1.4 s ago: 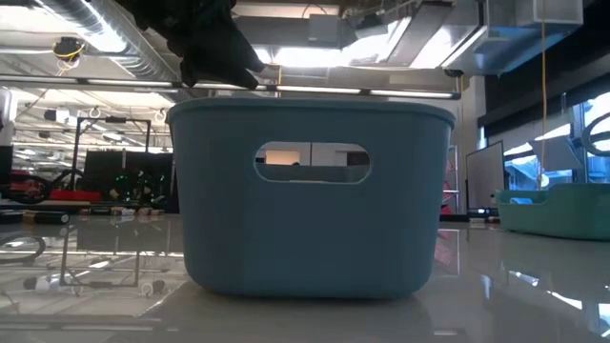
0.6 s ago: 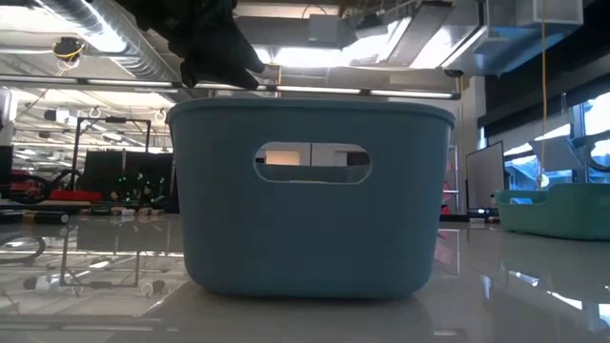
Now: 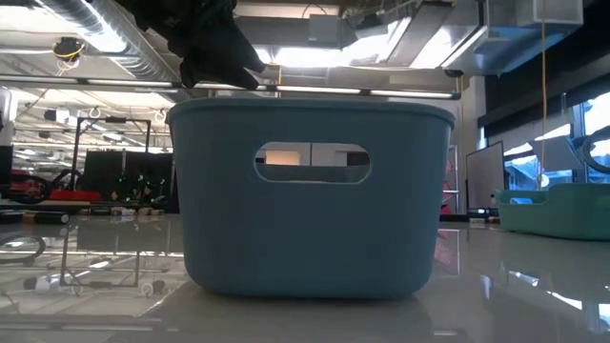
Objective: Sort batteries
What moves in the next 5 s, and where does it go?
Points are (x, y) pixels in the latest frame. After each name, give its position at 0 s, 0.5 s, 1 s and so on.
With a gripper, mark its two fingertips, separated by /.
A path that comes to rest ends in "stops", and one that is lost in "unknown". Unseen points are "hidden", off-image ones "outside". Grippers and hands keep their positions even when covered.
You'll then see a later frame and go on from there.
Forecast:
robot's left gripper: (256, 87)/(262, 72) (260, 81)/(266, 65) (262, 78)/(268, 62) (255, 88)/(261, 74) (214, 114)/(221, 101) (188, 88)/(196, 76) (186, 91)/(194, 77) (165, 89)/(173, 69) outside outside outside
robot's right gripper: outside outside outside (391, 76)/(392, 78) (297, 150)/(299, 151) (294, 192)/(295, 192) (307, 205)/(311, 206) (297, 191)/(302, 193) (298, 108)/(302, 109) (311, 81)/(315, 81) (315, 84)/(319, 84)

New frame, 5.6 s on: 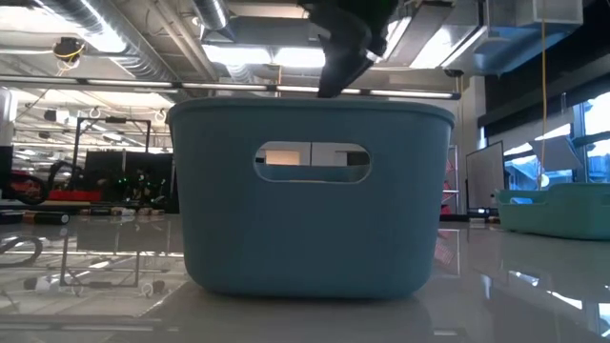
robot's right gripper: (324, 104)/(328, 103) (332, 122)/(335, 120) (330, 121)/(334, 119) (329, 120)/(333, 119) (329, 120)/(333, 119) (329, 120)/(333, 119) (329, 120)/(333, 119) (327, 119)/(331, 118) stops

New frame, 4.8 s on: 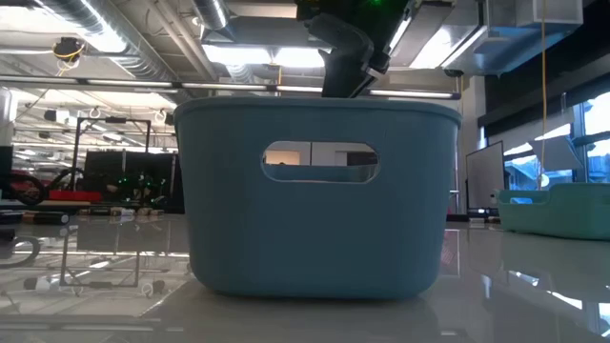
black and copper battery: (1, 236) (30, 240) (58, 241) (49, 241) (30, 240) (16, 238) (2, 236) hidden hidden hidden hidden
robot's right gripper: (324, 119)/(328, 118) (325, 119)/(329, 119) (325, 119)/(328, 118) (324, 119)/(328, 118) (324, 119)/(328, 119) (331, 143)/(334, 142) stops

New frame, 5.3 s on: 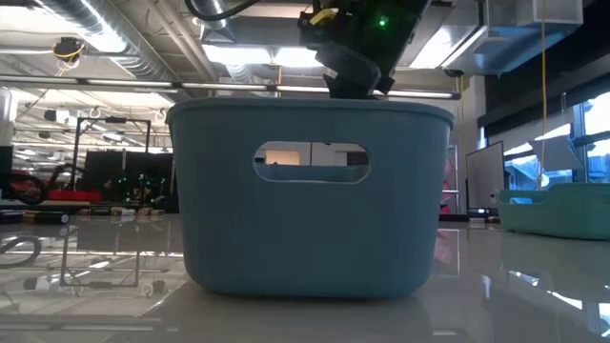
robot's left gripper: outside outside outside outside outside (152, 125)/(139, 135) (299, 124)/(308, 115) (301, 166)/(312, 158) (295, 171)/(308, 163) (277, 165)/(293, 154) (42, 131)/outside
robot's right gripper: (328, 142)/(332, 140) (328, 142)/(332, 140) (328, 142)/(331, 141) (328, 143)/(332, 142) (335, 141)/(338, 139) (389, 87)/(393, 86) (411, 99)/(415, 100) (411, 104)/(415, 104) (410, 103)/(413, 104) (408, 103)/(412, 104) (388, 91)/(392, 93)

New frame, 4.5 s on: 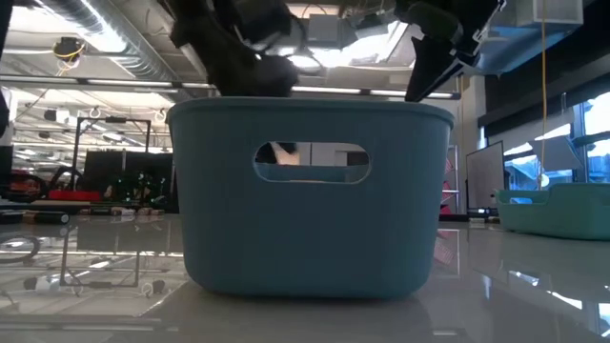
robot's left gripper: (272, 163)/(287, 151) (25, 129)/outside outside outside outside outside outside outside outside outside outside
robot's right gripper: (408, 102)/(412, 103) (387, 89)/(391, 91) (379, 84)/(383, 86) (380, 84)/(384, 87) (380, 84)/(384, 87) (380, 84)/(383, 87) (381, 94)/(384, 97) (377, 106)/(380, 108) stops

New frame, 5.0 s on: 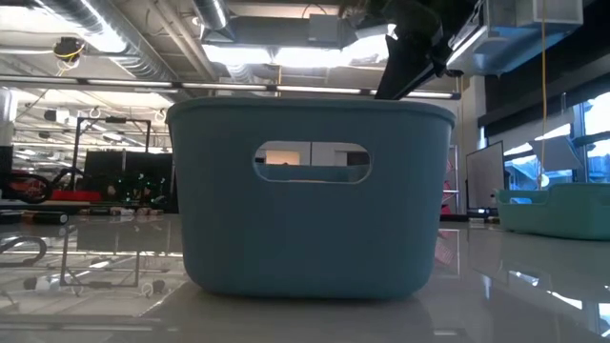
robot's left gripper: outside outside (35, 155)/outside (278, 121)/(281, 111) (310, 174)/(319, 168) (303, 190)/(315, 187) (301, 190)/(319, 184) (313, 149)/(331, 137) (239, 122)/(256, 113) (234, 146)/(252, 134) (214, 129)/(226, 118)
robot's right gripper: (377, 107)/(380, 108) (377, 106)/(380, 108) (389, 112)/(391, 113) (420, 105)/(422, 104) (455, 129)/(458, 129) (463, 132)/(467, 134) (463, 132)/(468, 134) (468, 133)/(472, 136) (435, 124)/(439, 127) (367, 151)/(373, 155) (350, 190)/(356, 193)

